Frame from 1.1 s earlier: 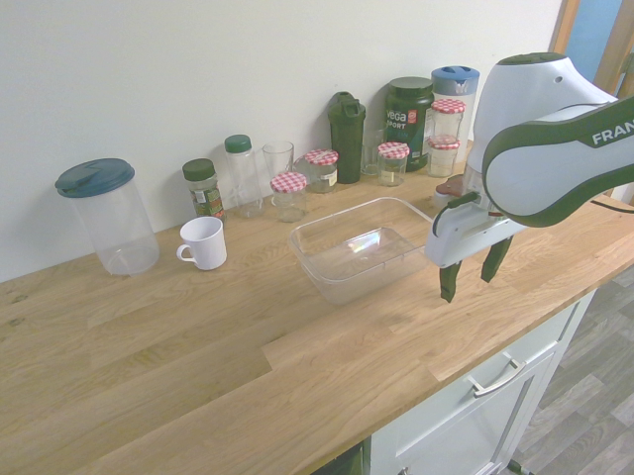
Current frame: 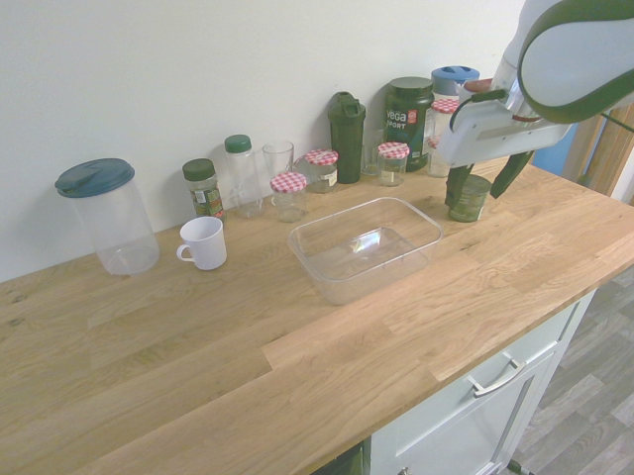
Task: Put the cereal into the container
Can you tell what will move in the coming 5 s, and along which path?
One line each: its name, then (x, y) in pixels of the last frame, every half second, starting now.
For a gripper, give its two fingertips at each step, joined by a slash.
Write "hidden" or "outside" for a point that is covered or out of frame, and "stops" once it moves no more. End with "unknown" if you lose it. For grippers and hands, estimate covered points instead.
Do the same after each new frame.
green cereal cup: (469, 198) (469, 198) (469, 198) (468, 198) (468, 198) (467, 198) (464, 195) (464, 193) (457, 162) (423, 143) (393, 178)
robot gripper: (451, 206)/(494, 196) (469, 194)/(511, 189) (473, 206)/(513, 201) (466, 212)/(505, 209) (458, 211)/(497, 209) (450, 210)/(488, 209) (445, 207)/(483, 207) (446, 204)/(481, 204) (438, 175)/(472, 175) (403, 157)/(441, 156) (372, 194)/(411, 188)

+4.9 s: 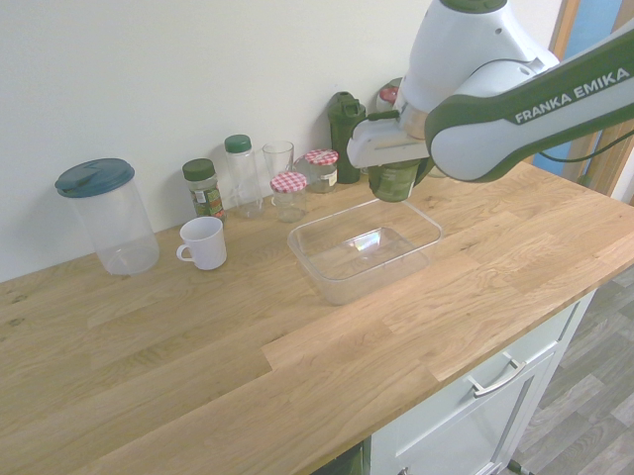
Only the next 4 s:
green cereal cup: (395, 174) (379, 205) (377, 212) (377, 218) (375, 225) stops
robot gripper: (374, 190)/(413, 184) (360, 222)/(399, 216) (359, 230)/(397, 223) (360, 236)/(396, 229) (359, 242)/(395, 236) (354, 244)/(395, 236) (354, 247)/(395, 238) (377, 239)/(421, 228) (405, 230)/(450, 216)

